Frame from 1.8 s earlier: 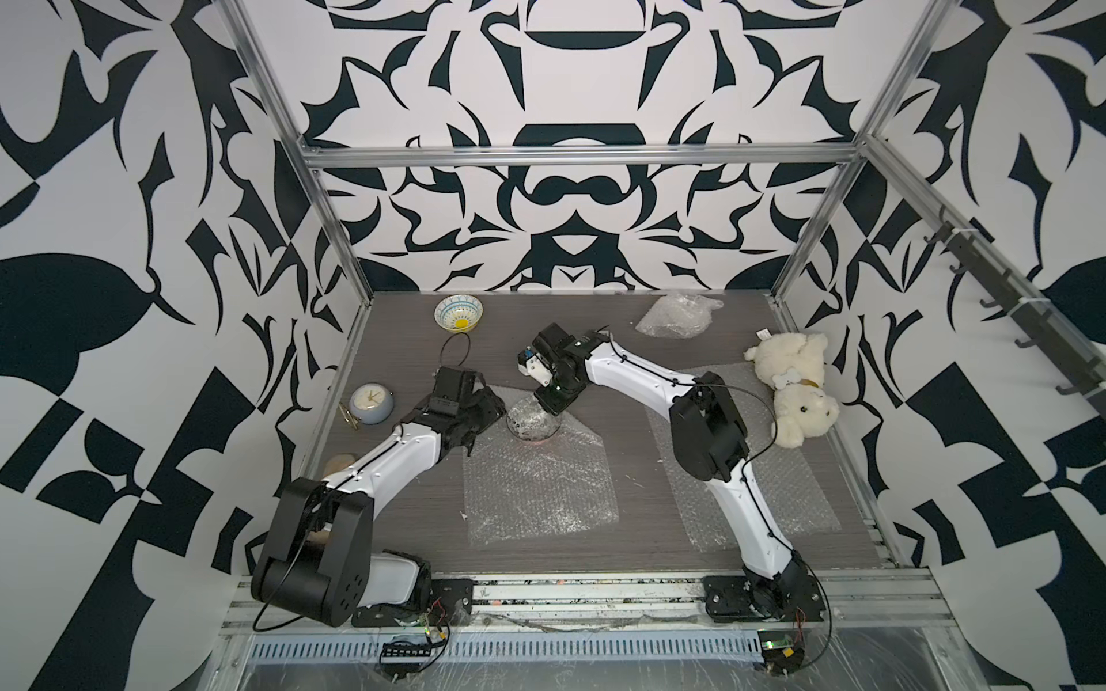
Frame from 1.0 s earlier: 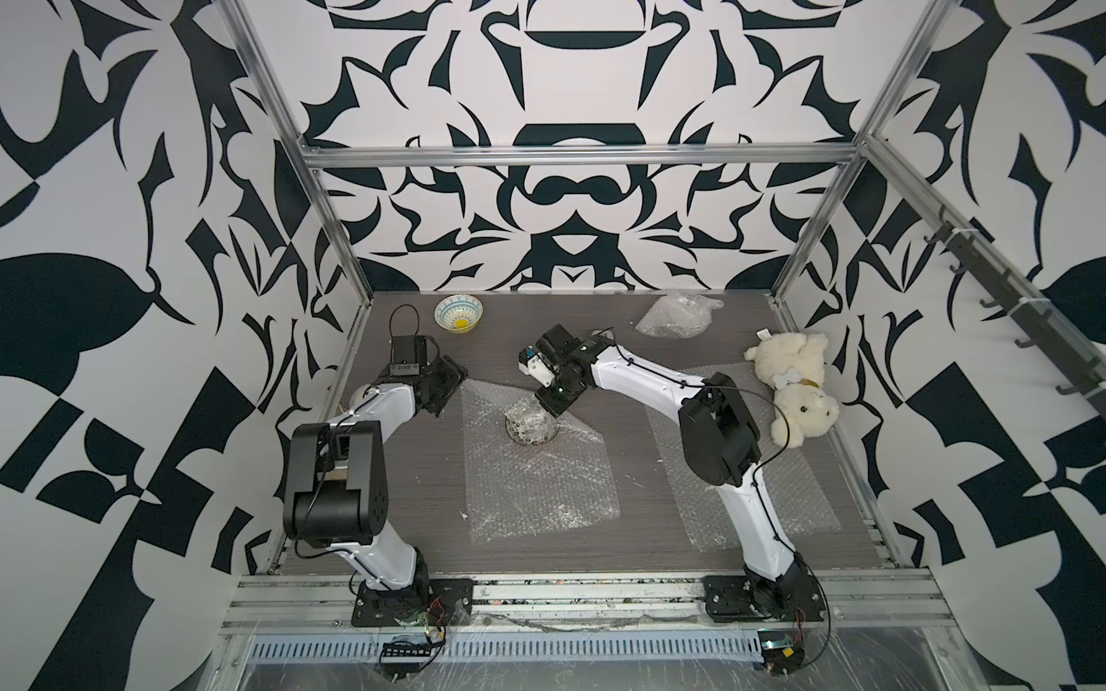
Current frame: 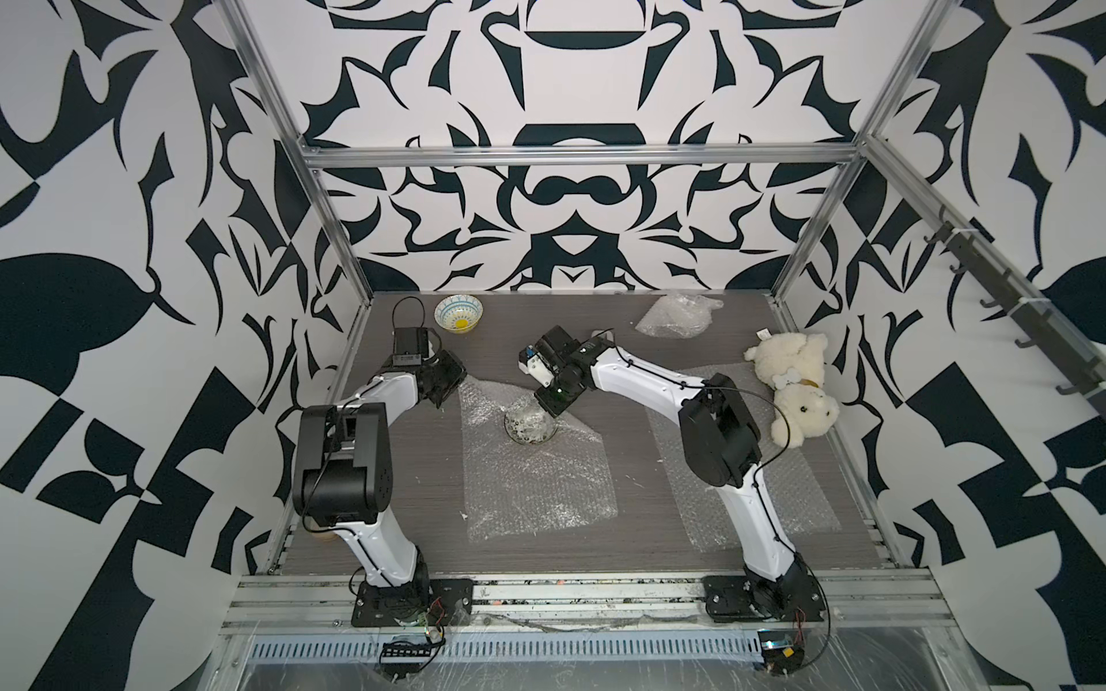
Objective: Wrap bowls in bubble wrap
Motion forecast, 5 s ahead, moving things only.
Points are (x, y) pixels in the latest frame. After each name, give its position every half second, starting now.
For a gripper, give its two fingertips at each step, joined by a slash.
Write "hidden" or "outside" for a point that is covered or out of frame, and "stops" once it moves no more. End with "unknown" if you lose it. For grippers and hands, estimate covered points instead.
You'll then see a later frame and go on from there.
robot's left gripper: (463, 373)/(464, 372) (497, 364)/(498, 363) (541, 402)/(541, 401) (542, 421)/(543, 420) (544, 422)/(545, 421) (543, 422)/(544, 422) (543, 422)/(543, 422) (538, 422)/(547, 414) (508, 411)/(520, 398) (434, 463)/(452, 435) (437, 499)/(451, 477)

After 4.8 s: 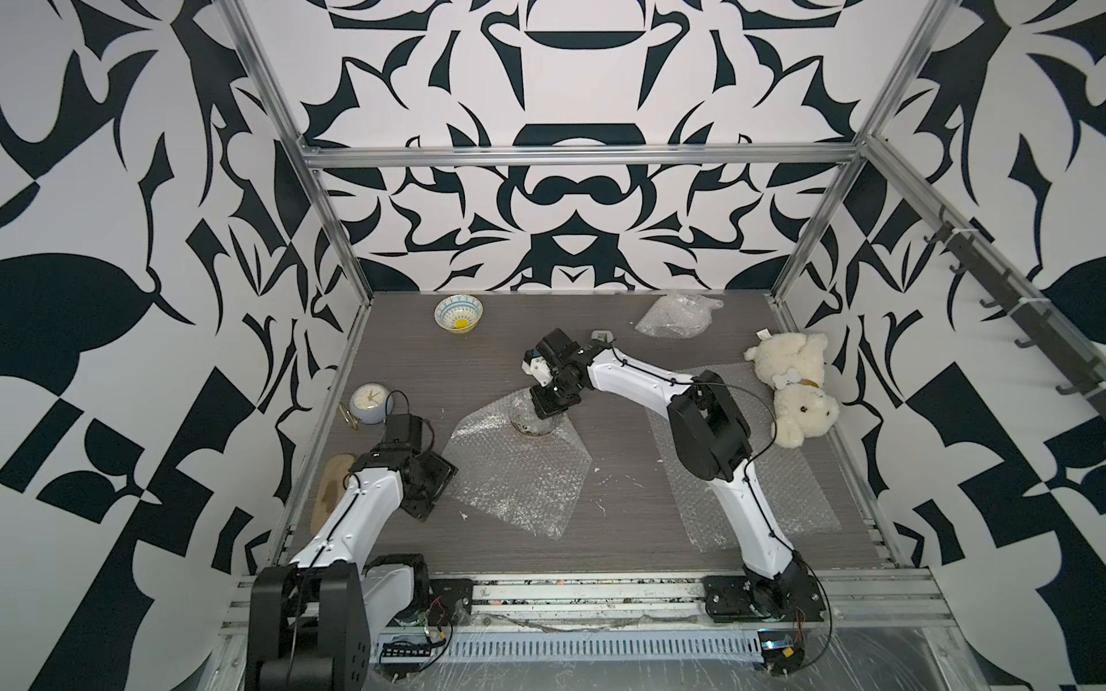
bubble wrap sheet: (518, 465) (532, 448) (546, 432) (551, 435) (560, 435) (560, 423) (558, 420) (560, 431) (559, 441) stops
robot's left gripper: (432, 505)/(451, 476) (452, 461)/(454, 459) (512, 377)/(513, 376) (540, 378)/(541, 378) (544, 378)/(544, 377) (548, 393)/(549, 392) (550, 392)/(551, 392) (550, 395)/(551, 395) (550, 396)/(552, 394) (537, 385)/(548, 376) (522, 409)/(526, 407)
robot's right gripper: (536, 415)/(536, 415) (535, 416)/(535, 416) (535, 416)/(535, 416) (533, 417)/(533, 417) (541, 419)/(541, 419) (541, 422)/(541, 422) (543, 411)/(548, 410) (567, 375)/(571, 374) (551, 413)/(552, 412) stops

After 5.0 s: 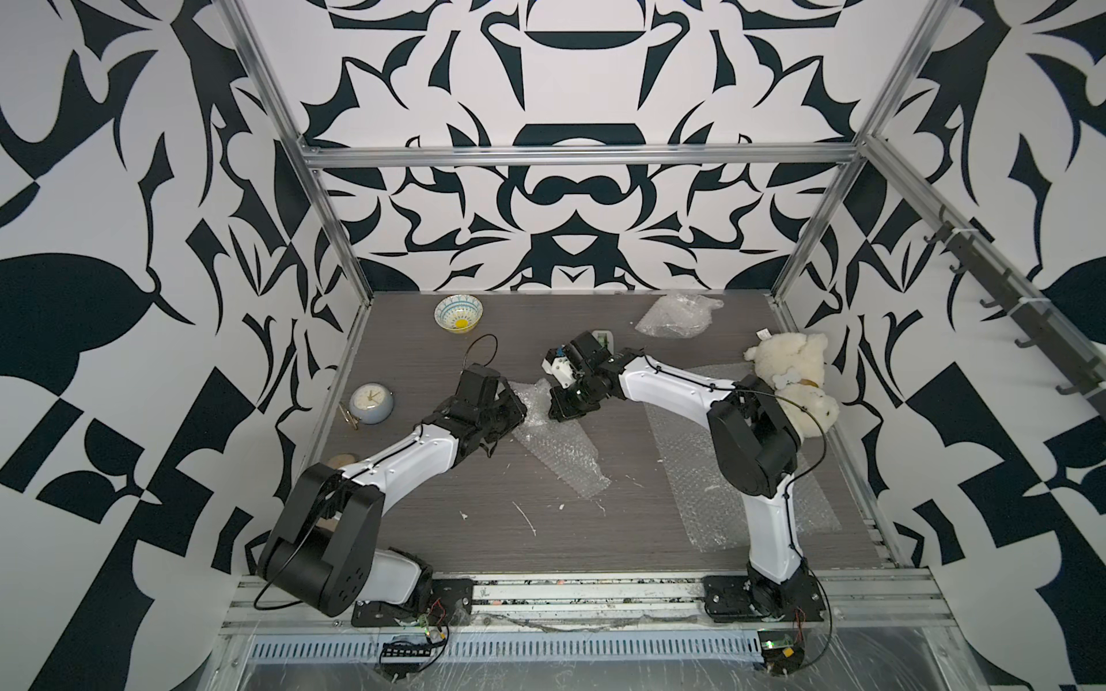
bubble wrap sheet: (560, 441) (554, 436) (548, 432) (549, 431) (550, 430) (553, 422) (556, 409) (556, 402) stops
robot's left gripper: (523, 411)/(526, 408) (535, 404)/(538, 402) (542, 405)/(546, 402) (542, 405)/(545, 402) (542, 405)/(545, 402) (541, 405)/(545, 403) (542, 405)/(545, 403) (540, 407)/(544, 404) (523, 403)/(542, 389) (508, 421)/(530, 400) (529, 409)/(534, 404)
robot's right gripper: (551, 416)/(551, 415) (551, 416)/(551, 416) (555, 413)/(557, 412) (552, 479)/(567, 469) (534, 484)/(551, 474) (561, 468)/(561, 468) (558, 405)/(558, 405) (548, 405)/(548, 405) stops

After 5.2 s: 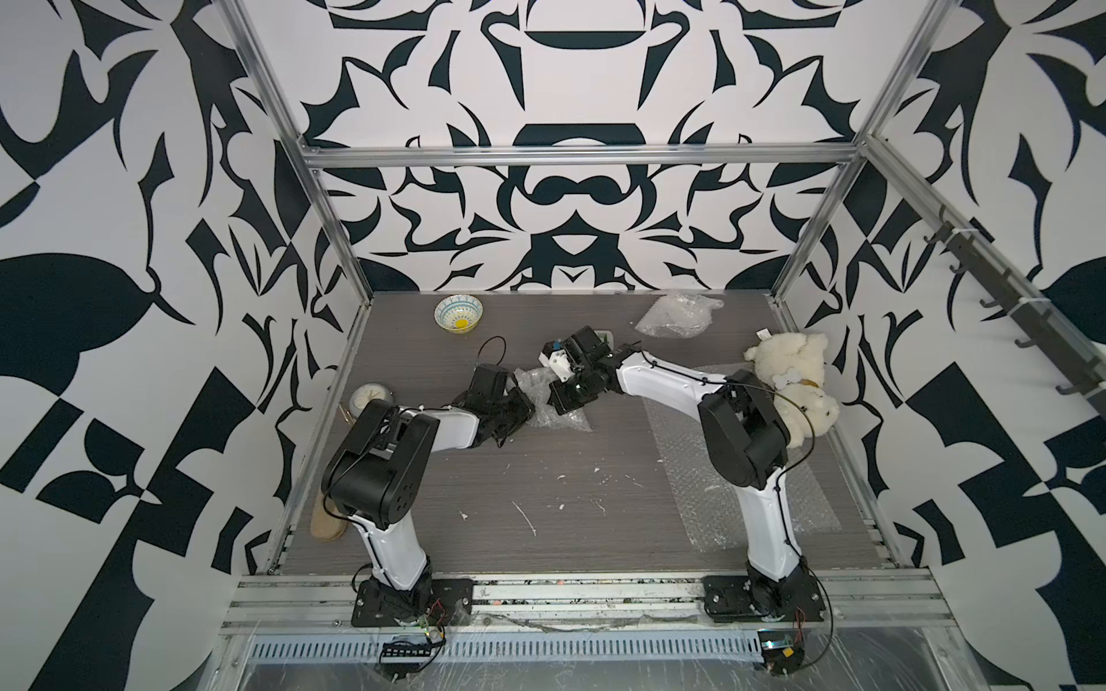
robot's left gripper: (530, 410)/(534, 407) (528, 409)/(531, 407) (538, 410)/(542, 409) (536, 418)/(540, 417) (532, 429)/(541, 428) (515, 426)/(541, 421) (522, 438)/(548, 421) (523, 429)/(547, 414) (516, 425)/(543, 413) stops
robot's right gripper: (549, 406)/(549, 406) (558, 402)/(558, 402) (560, 397)/(560, 397) (559, 410)/(559, 410) (558, 422)/(558, 422) (558, 419)/(558, 419) (558, 417)/(558, 417) (557, 415)/(557, 415) (564, 395)/(571, 393) (567, 378)/(576, 377) (560, 381)/(570, 380)

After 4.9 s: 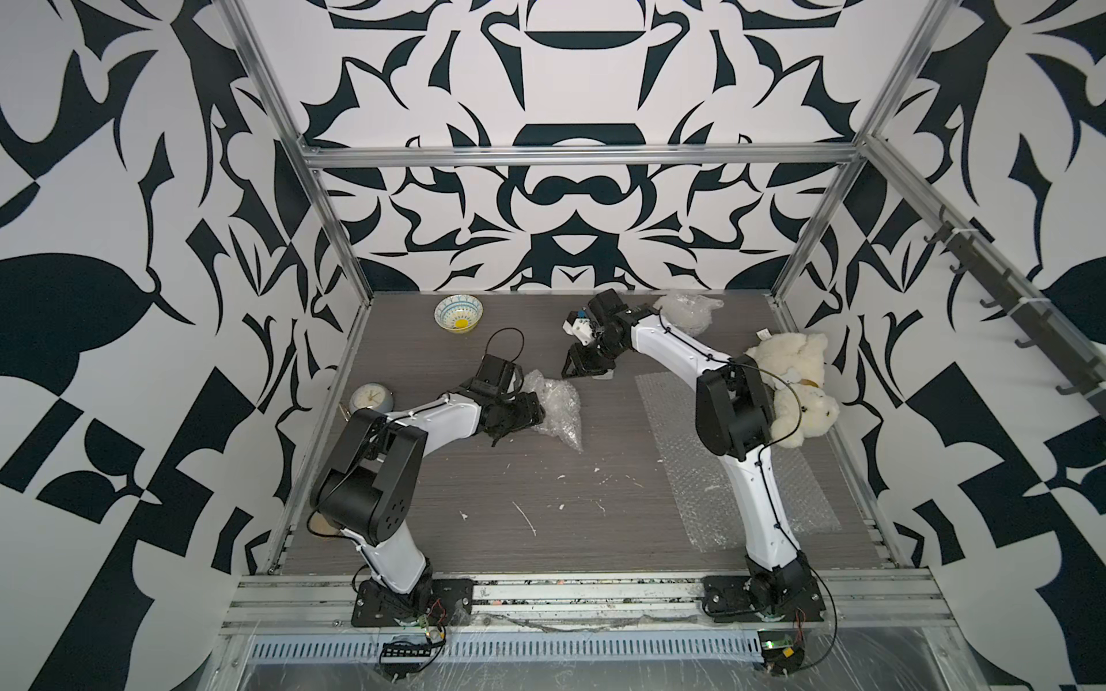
robot's right gripper: (562, 376)/(571, 375) (564, 409)/(574, 408) (585, 383)/(595, 383) (607, 349)/(617, 353) (603, 354)/(612, 358) (598, 354)/(607, 357) (597, 358)/(604, 361) (593, 356)/(599, 359) (598, 358)/(598, 358) (602, 354)/(602, 354) (605, 392)/(605, 392)

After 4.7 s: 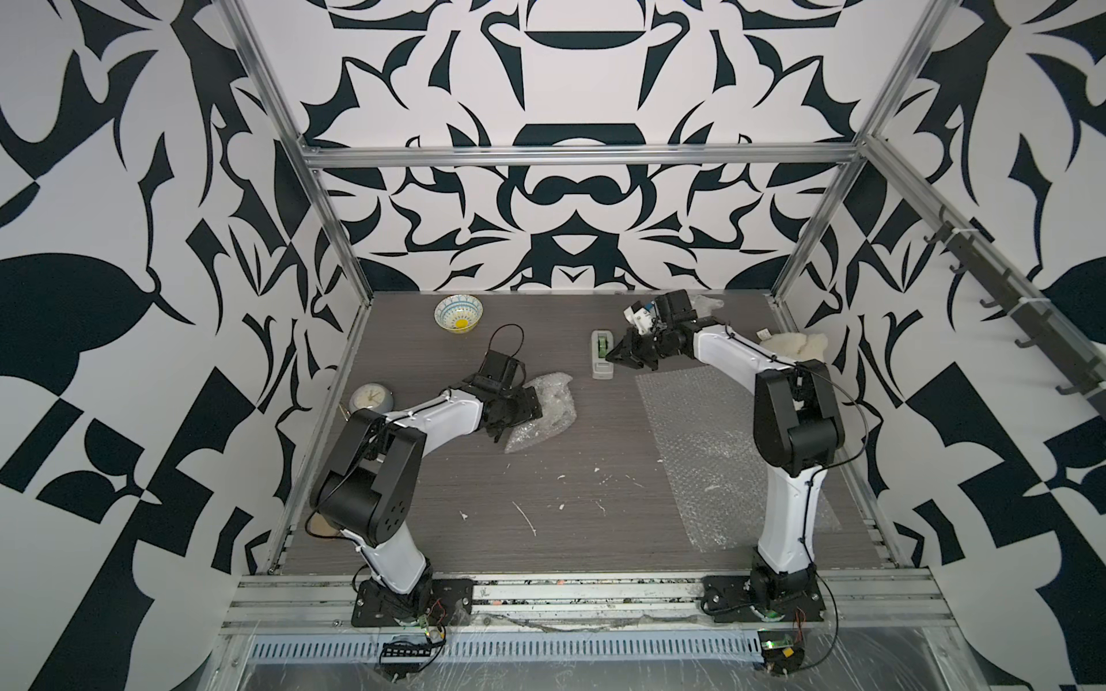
clear tape strip: (605, 361) (607, 371) (609, 381) (610, 387) (609, 387) (609, 387) (615, 392) (612, 393) (588, 390) (564, 412) (568, 414)
robot's right gripper: (605, 359)/(605, 359) (602, 393)/(602, 393) (611, 396)/(611, 396) (614, 396)/(614, 396) (597, 398)/(597, 398) (615, 397)/(615, 397) (623, 400)/(623, 400) (624, 409)/(624, 409) (586, 387)/(586, 387) (569, 418)/(569, 418) (573, 421)/(573, 421)

